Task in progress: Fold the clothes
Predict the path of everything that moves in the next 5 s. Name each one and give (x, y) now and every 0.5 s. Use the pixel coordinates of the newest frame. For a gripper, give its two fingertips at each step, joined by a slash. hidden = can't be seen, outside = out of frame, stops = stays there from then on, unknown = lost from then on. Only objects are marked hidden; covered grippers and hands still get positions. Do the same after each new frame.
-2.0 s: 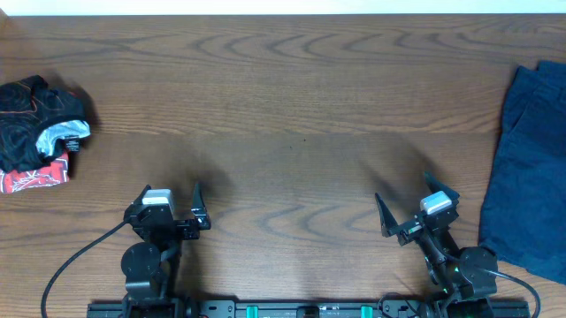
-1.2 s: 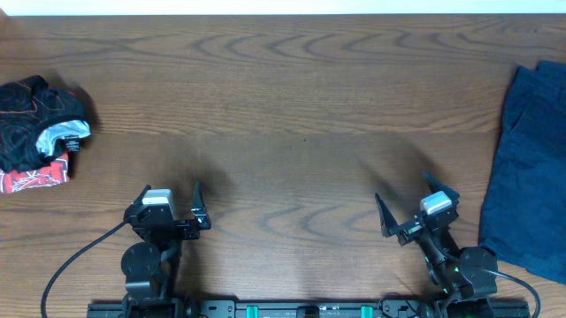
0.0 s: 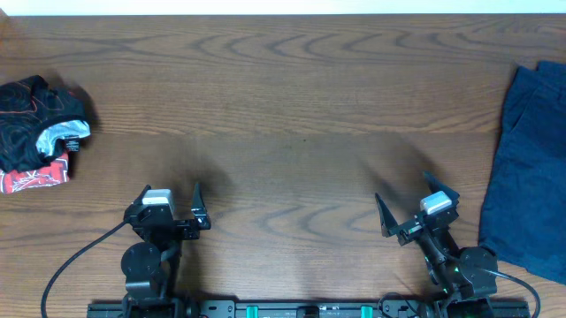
robot's right gripper: (377, 194)/(421, 173) (377, 194)/(421, 173) (377, 194)/(421, 173) (377, 194)/(421, 173) (371, 200)/(412, 178) (371, 179)/(412, 161) (360, 164)/(398, 154) (408, 157)/(452, 167) (472, 168)/(508, 199) (474, 178)/(505, 212) (484, 173)/(512, 202)

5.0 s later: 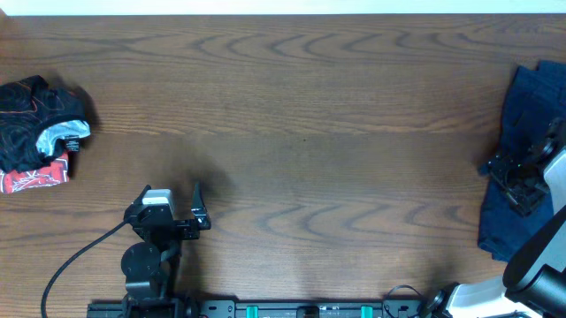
navy blue shorts: (533, 168) (533, 168) (533, 168) (532, 168) (532, 168) (531, 168) (530, 168) (515, 137) (423, 123) (389, 131) (378, 132)
robot's right gripper: (484, 173)/(512, 202) (487, 166)/(517, 192) (479, 181)/(502, 203) (498, 197)/(500, 199) (497, 197)/(497, 197) (504, 172)/(504, 172) (549, 132)/(549, 132) outside (443, 57)/(443, 57) (376, 83)/(376, 83) (332, 89)/(358, 89)

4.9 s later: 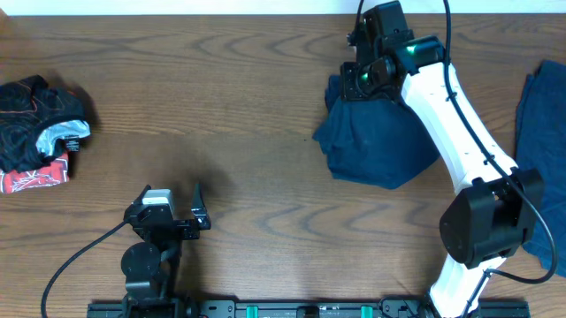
robot's left gripper: (151, 185)/(197, 183) (151, 185)/(197, 183) (151, 185)/(197, 183) (172, 174)/(215, 180) (209, 180)/(240, 183) (271, 141)/(299, 147) (297, 141)/(325, 151) (300, 119)/(329, 134) (309, 110)/(335, 130) (312, 119)/(337, 136) (308, 119)/(334, 134)
robot's right gripper: (341, 90)/(350, 90) (344, 80)/(376, 82) (409, 54)/(449, 63) (409, 76)/(448, 82) (408, 78)/(449, 84) (408, 83)/(449, 88) (417, 90)/(459, 95) (417, 98)/(459, 102) (417, 101)/(458, 106) (413, 102)/(454, 106) (413, 100)/(454, 105)

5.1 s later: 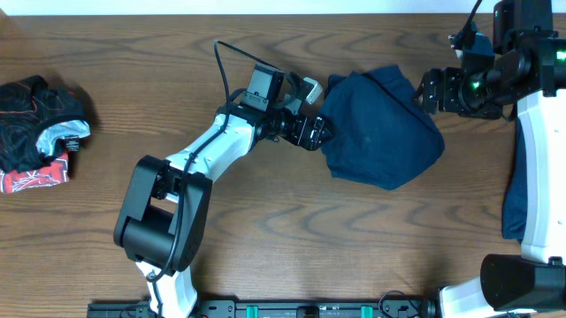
navy blue shorts: (378, 129) (378, 129) (378, 129) (374, 128) (353, 128) (334, 135) stops
robot's left gripper: (307, 118)/(334, 133) (312, 110)/(334, 125) (316, 113)/(328, 121) (319, 121)/(320, 121) (299, 85)/(300, 85) (296, 114)/(297, 115) (290, 115)/(291, 116) (289, 117)/(290, 118) (288, 120)/(289, 121) (287, 123)/(288, 124) (285, 128)/(286, 128)
robot's right gripper: (413, 101)/(454, 105) (413, 101)/(453, 105) (413, 100)/(453, 103) (417, 100)/(449, 102) (417, 90)/(449, 92) (424, 82)/(454, 84) (396, 79)/(412, 79) (357, 88)/(379, 86) (345, 98)/(365, 97) (349, 96)/(357, 96) (353, 91)/(353, 91)

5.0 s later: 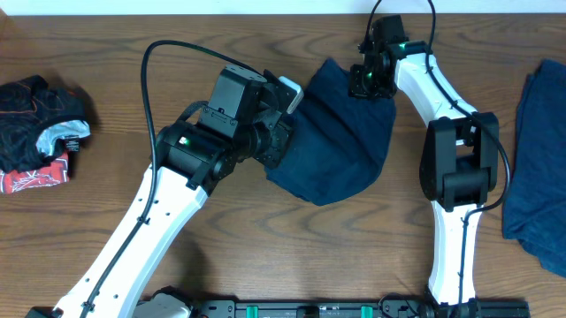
navy blue shorts: (333, 137) (340, 130) (365, 103) (343, 77) (333, 54) (336, 43) (348, 93) (363, 172) (396, 155) (382, 147) (381, 147)
robot's left gripper: (285, 128)/(286, 128) (286, 126)/(286, 127) (279, 108)/(280, 109) (215, 45)/(216, 45) outside outside (185, 32)/(187, 33) (184, 109)/(186, 109) (260, 51)/(261, 51) (229, 47)/(269, 55) (265, 72)/(268, 72)
robot's right gripper: (353, 91)/(353, 91) (391, 61)/(391, 61) (459, 38)/(459, 38) (468, 9)/(468, 9) outside outside outside outside (518, 60)/(518, 60) (418, 51)/(455, 72) (461, 48)/(506, 71)

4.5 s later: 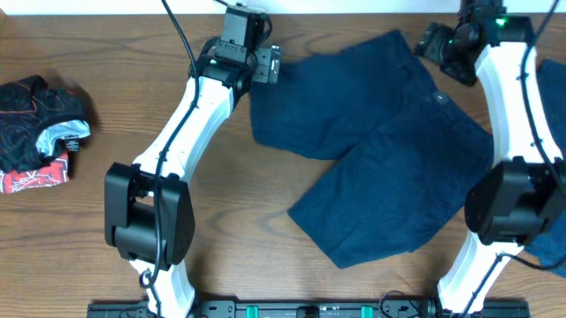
navy blue shorts: (382, 147) (381, 147) (381, 147) (380, 147) (380, 147) (373, 144) (334, 133) (312, 125) stops
robot's left gripper: (229, 47)/(269, 55) (265, 72)/(268, 72) (301, 135)/(324, 138) (300, 177)/(329, 177) (267, 150)/(288, 143) (266, 125)/(266, 124) (222, 80)/(222, 79) (192, 83)/(222, 66) (210, 127)/(239, 118) (214, 202)/(244, 195) (214, 211)/(245, 204)
robot's right gripper: (418, 51)/(455, 72) (461, 48)/(506, 71) (507, 53)/(560, 81) (499, 55)/(552, 82) (496, 55)/(549, 82) (496, 55)/(548, 81) (497, 52)/(549, 79) (491, 56)/(543, 81) (476, 77)/(528, 98) (444, 109)/(489, 127) (418, 113)/(462, 127)

